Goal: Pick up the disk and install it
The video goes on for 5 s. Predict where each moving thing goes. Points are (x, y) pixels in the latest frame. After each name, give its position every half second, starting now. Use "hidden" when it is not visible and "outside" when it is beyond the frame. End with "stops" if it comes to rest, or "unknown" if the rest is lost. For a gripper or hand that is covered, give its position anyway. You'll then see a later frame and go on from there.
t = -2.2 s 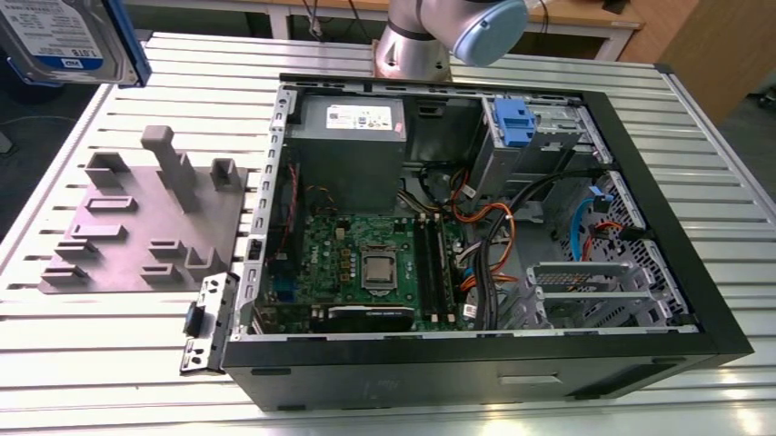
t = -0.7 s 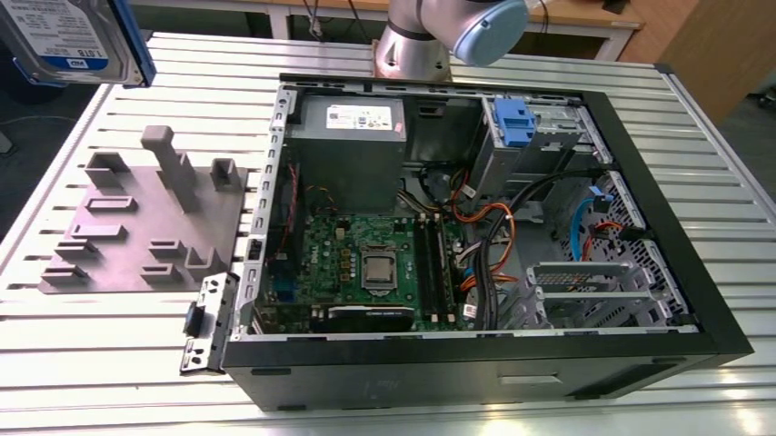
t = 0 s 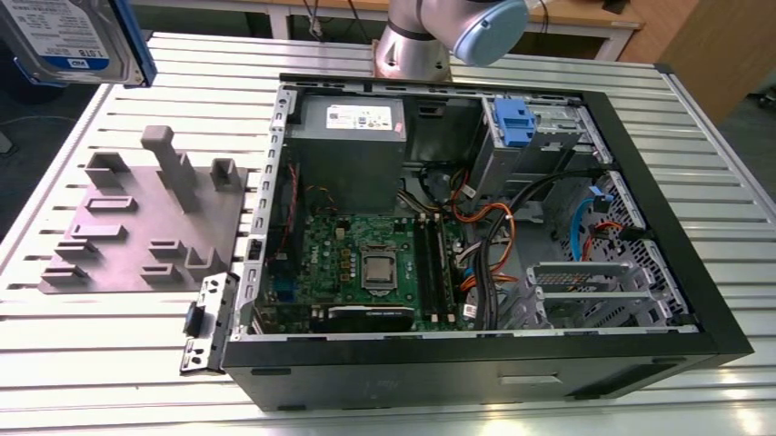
hard drive in blue caddy: (73, 33) (75, 33) (77, 33) (80, 33) (81, 33) (82, 33) (84, 33) (86, 34) (92, 35) (93, 36) (99, 36)

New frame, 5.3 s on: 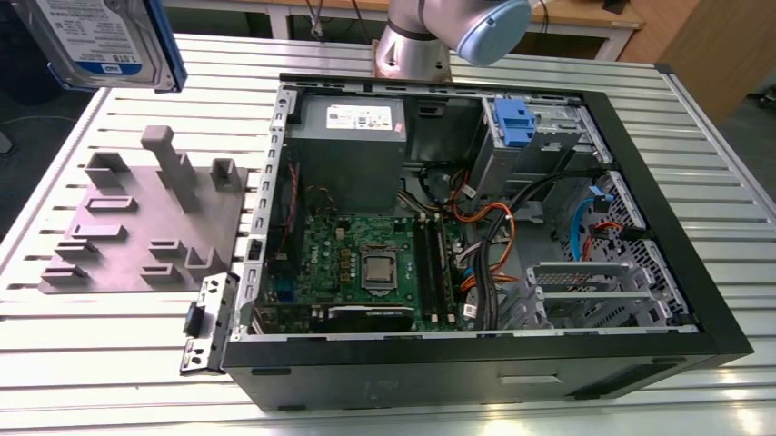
hard drive in blue caddy: (103, 36) (107, 36) (109, 36) (114, 36) (117, 36) (118, 36) (119, 36) (121, 36) stops

